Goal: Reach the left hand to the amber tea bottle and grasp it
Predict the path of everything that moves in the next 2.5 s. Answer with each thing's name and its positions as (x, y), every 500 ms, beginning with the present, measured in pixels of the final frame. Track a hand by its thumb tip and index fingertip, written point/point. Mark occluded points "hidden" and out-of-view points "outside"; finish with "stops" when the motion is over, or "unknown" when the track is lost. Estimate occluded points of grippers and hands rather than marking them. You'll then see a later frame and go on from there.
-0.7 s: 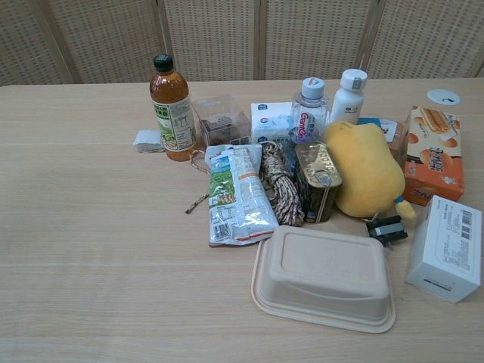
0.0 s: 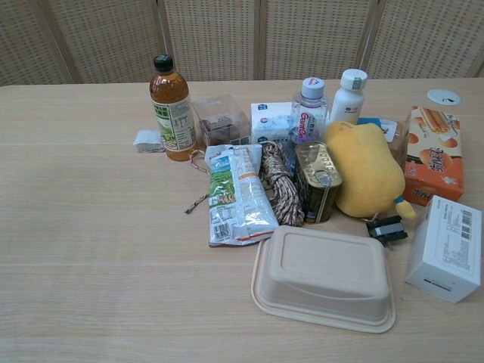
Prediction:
amber tea bottle: (172, 111) (172, 111) (172, 111) (172, 111) (173, 110) (163, 65)
left robot hand: outside (26, 127)/(41, 48) (116, 123)/(119, 65) (164, 121)/(158, 76) (181, 113)/(174, 77) (164, 61)/(154, 30)

